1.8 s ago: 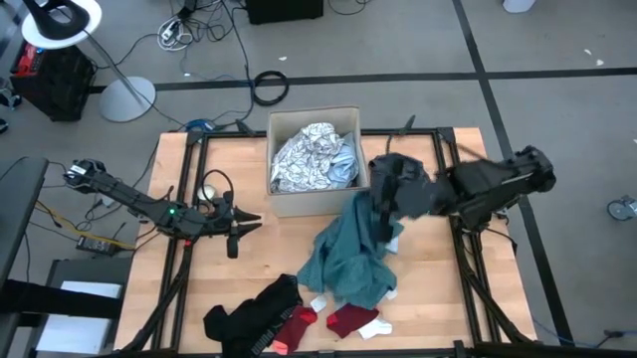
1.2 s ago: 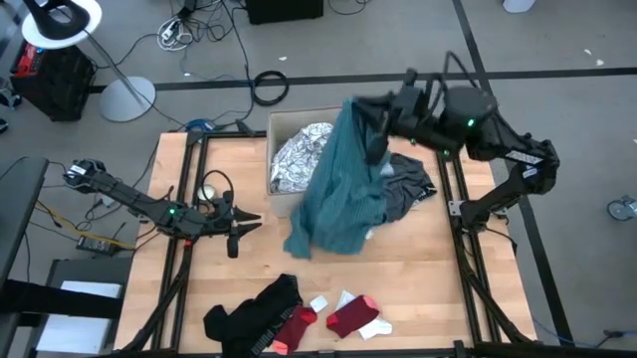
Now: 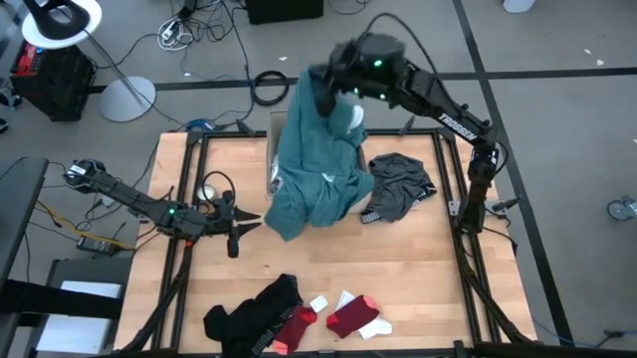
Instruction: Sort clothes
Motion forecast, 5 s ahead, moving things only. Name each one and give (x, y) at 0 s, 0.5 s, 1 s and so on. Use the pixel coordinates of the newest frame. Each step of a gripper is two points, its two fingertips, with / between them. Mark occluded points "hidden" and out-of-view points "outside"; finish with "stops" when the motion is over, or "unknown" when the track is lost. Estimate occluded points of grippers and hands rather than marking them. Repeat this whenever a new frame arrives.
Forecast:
teal checked shirt: (317, 163) (317, 179) (317, 179) (317, 179) (317, 179) (317, 180) (316, 181) (315, 181) (314, 180) (310, 178) (307, 163)
robot's right gripper: (308, 71)/(308, 71) (328, 140)/(331, 136) (325, 139)/(330, 129) (321, 142)/(326, 132) (309, 171)/(313, 162) (308, 183)/(313, 176) (311, 154)/(317, 145) (315, 189)/(317, 177) (321, 199)/(322, 189) (315, 178)/(315, 178) (300, 91)/(300, 90)

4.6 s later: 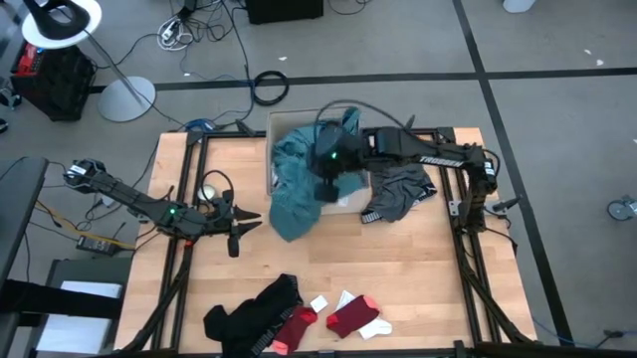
teal checked shirt: (310, 177) (306, 159) (305, 149) (305, 150) (305, 152) (307, 154) (310, 154) (316, 154) (317, 155) (321, 155) (324, 155)
robot's right gripper: (310, 166)/(310, 166) (306, 82)/(306, 82) (313, 144)/(313, 143) (309, 164)/(312, 158) (326, 175)/(331, 166) (302, 142)/(307, 132) (290, 159)/(296, 150) (300, 162)/(306, 154) (289, 143)/(294, 133) (288, 159)/(293, 151) (297, 151)/(302, 143)

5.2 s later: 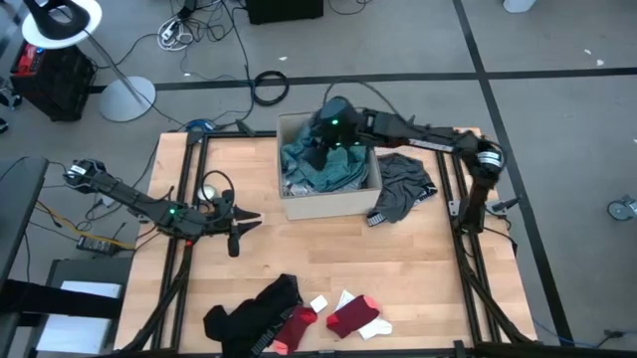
gray boxer briefs: (401, 187) (401, 187) (401, 187) (401, 187) (401, 188) (399, 180) (387, 155) (340, 158) (309, 163) stops
robot's right gripper: (304, 144)/(309, 135) (373, 138)/(383, 132) (403, 166)/(413, 162) (405, 193)/(414, 189) (404, 197)/(405, 196) (411, 163)/(411, 163) (386, 110)/(386, 110) (328, 88)/(328, 88) (340, 144)/(340, 143) (313, 179)/(317, 174) (319, 163)/(324, 156)

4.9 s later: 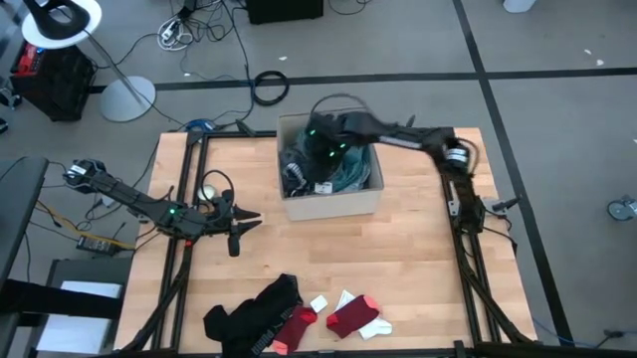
black boxer briefs: (255, 317) (255, 317) (255, 317) (255, 317) (255, 317) (255, 317) (260, 306) (276, 268) (300, 216) (309, 168) (317, 119)
robot's left gripper: (261, 215)/(262, 222) (261, 215)/(262, 222) (261, 219)/(262, 226) (264, 231)/(264, 237) (273, 260)/(275, 266) (281, 273)/(284, 278) (285, 266)/(285, 266) (284, 227)/(284, 227) (294, 188)/(294, 188) (298, 112)/(298, 112) (305, 49)/(305, 49)
robot's right gripper: (316, 171)/(321, 164) (345, 147)/(350, 139) (372, 204)/(377, 195) (380, 236)/(385, 228) (379, 237)/(384, 229) (376, 239)/(380, 231) (374, 233)/(378, 226) stops

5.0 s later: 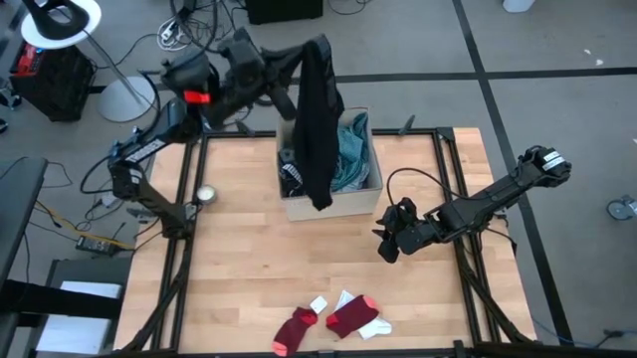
black boxer briefs: (317, 119) (319, 138) (321, 154) (324, 162) (326, 163) stops
robot's left gripper: (305, 49)/(305, 49) (307, 49)/(307, 49) (332, 133)/(332, 133) (330, 168)/(330, 169) (332, 163)/(334, 166) (325, 153)/(326, 157) (298, 188)/(298, 193) (266, 207)/(266, 211) (266, 220)/(266, 224) (265, 228)/(265, 232) (264, 231)/(264, 234)
robot's right gripper: (373, 231)/(377, 223) (373, 231)/(377, 223) (373, 231)/(376, 223) (373, 231)/(377, 223) (373, 231)/(377, 223) (373, 232)/(377, 224) (373, 239)/(376, 232) (363, 267)/(363, 259) (346, 277)/(345, 268) (360, 283)/(361, 274) (366, 301)/(368, 293)

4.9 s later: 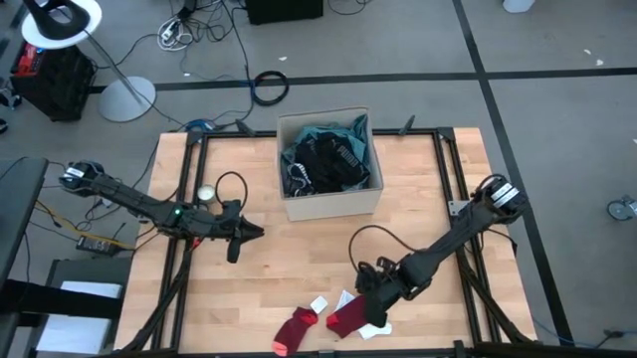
maroon and red sock: (352, 316) (351, 311) (341, 263) (331, 215) (326, 200) (320, 186) (316, 174) stops
white sock: (362, 316) (364, 312) (365, 306) (366, 300) stops
robot's right gripper: (366, 301)/(368, 292) (368, 294)/(369, 293) (360, 255)/(360, 255) (339, 201)/(339, 201) (332, 148)/(332, 147) (312, 176)/(316, 171) (310, 166)/(316, 157) (339, 175)/(346, 165) (357, 237)/(363, 225) (363, 285)/(371, 273) (365, 291)/(373, 279)

